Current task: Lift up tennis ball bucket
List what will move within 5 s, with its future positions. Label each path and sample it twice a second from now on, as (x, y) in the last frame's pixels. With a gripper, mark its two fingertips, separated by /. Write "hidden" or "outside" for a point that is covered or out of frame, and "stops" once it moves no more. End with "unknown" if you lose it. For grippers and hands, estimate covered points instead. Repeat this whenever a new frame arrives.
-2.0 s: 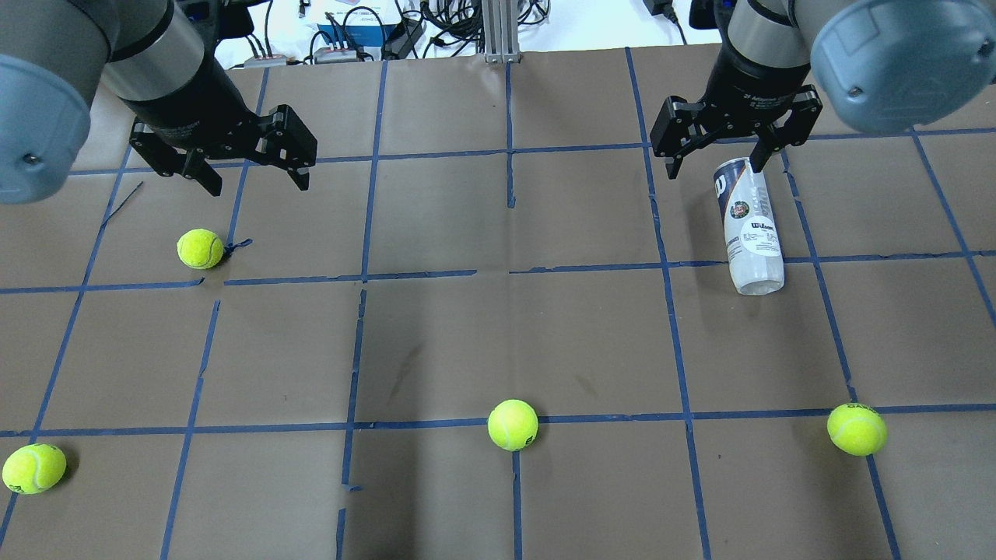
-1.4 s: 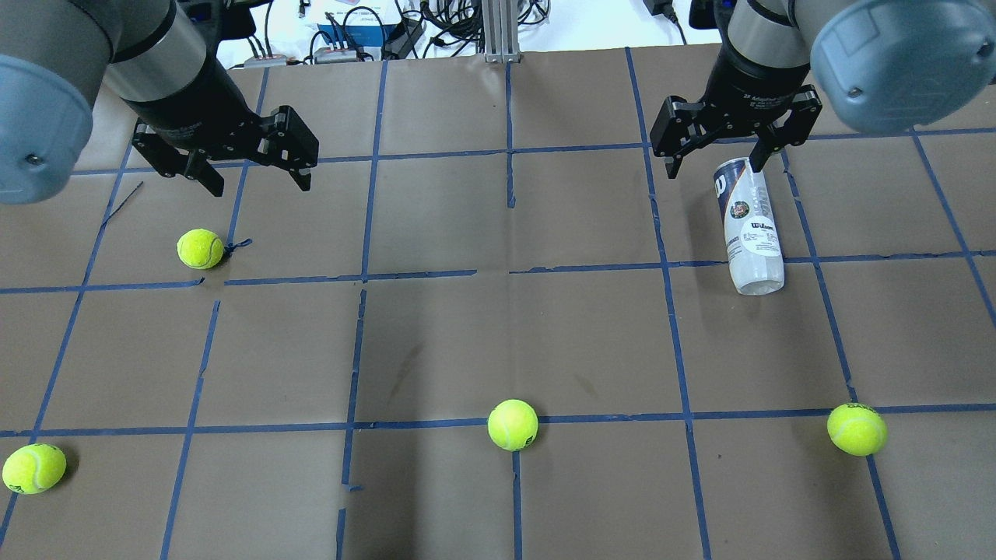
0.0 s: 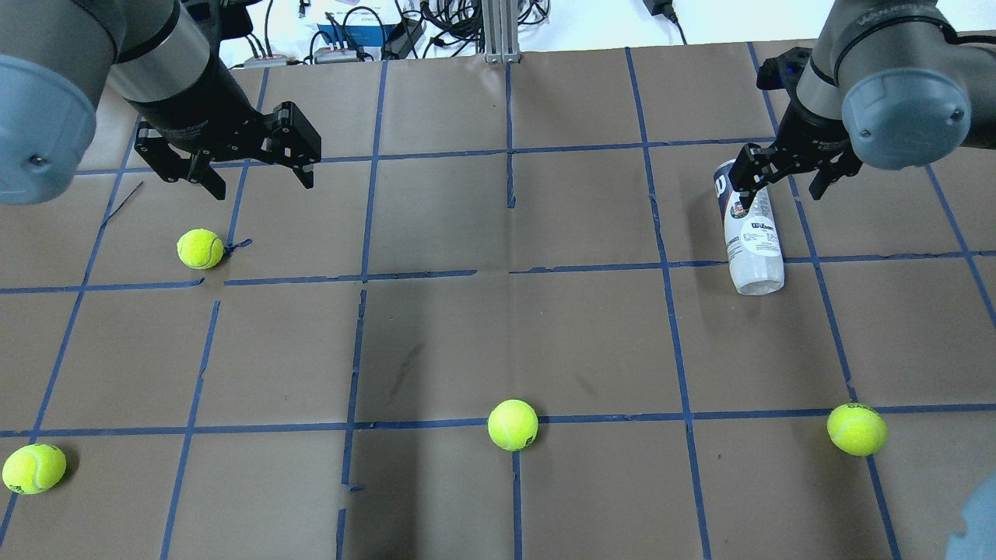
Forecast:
white and navy tennis ball can: (749, 226) (749, 226) (749, 226) (749, 226) (751, 217) (736, 194) (650, 163) (598, 164) (565, 177) (531, 191) (523, 194)
robot's right gripper: (740, 196)/(806, 187) (742, 210)/(803, 204) (729, 218)/(788, 215) (723, 224)/(778, 222) (728, 225)/(770, 224) (721, 201)/(755, 191) (619, 171)/(638, 142) (545, 178)/(545, 142) (528, 199)/(520, 163) (535, 213)/(526, 176) (534, 212)/(524, 165)

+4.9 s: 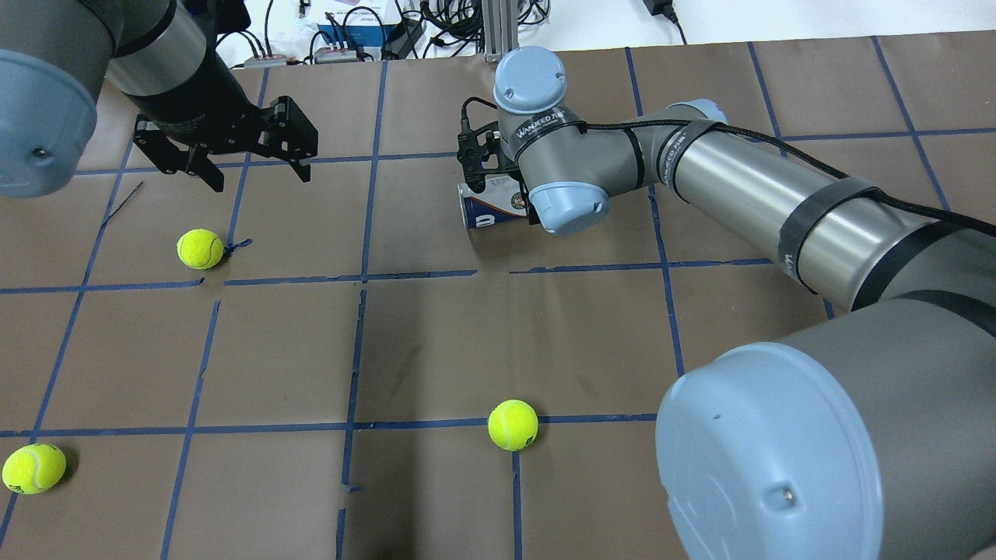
robot's left gripper: (224, 185)/(304, 175) (222, 180)/(301, 171) (238, 189)/(313, 178) (305, 203)/(359, 176) (364, 204)/(410, 176) (393, 207)/(435, 177) (406, 208)/(446, 177) (421, 208)/(458, 177) (443, 216)/(481, 185) (453, 208)/(484, 184) (471, 204)/(485, 193)
robot's right gripper: (534, 213)/(525, 171) (532, 205)/(523, 156) (548, 154)/(558, 101) (631, 118)/(673, 75) (688, 141)/(752, 119) (694, 143)/(768, 136) (678, 140)/(754, 140) (665, 146)/(743, 145) stops

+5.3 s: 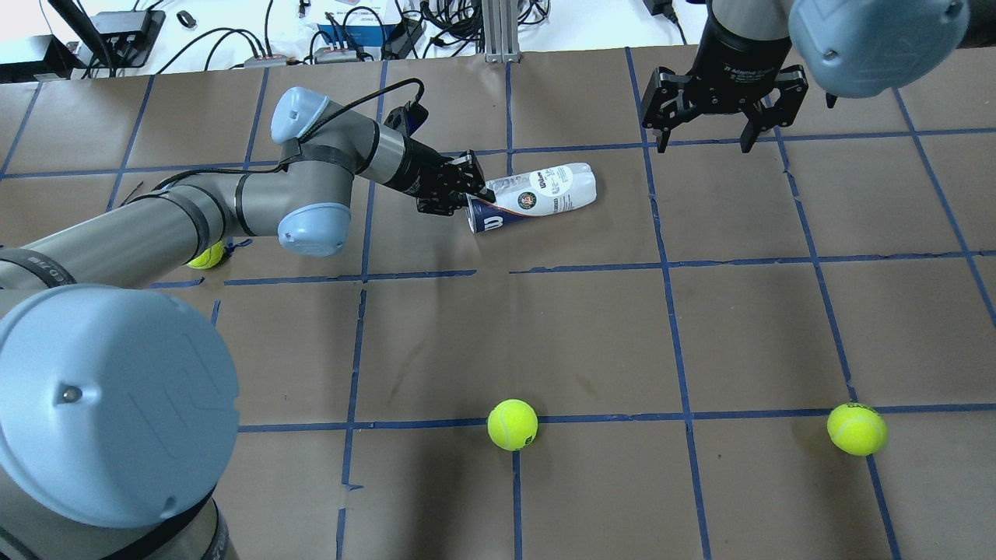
white and navy tennis ball can: (531, 196) (510, 176) (486, 159) (439, 156) (395, 161) (405, 162) stops
robot's left gripper: (483, 203)/(491, 197) (497, 170)/(499, 167) (472, 136)/(475, 134) (401, 119)/(405, 118) (411, 151)/(415, 151) (415, 158)/(435, 160) (363, 125)/(430, 130) (263, 168)/(343, 168) (256, 209)/(338, 206) stops

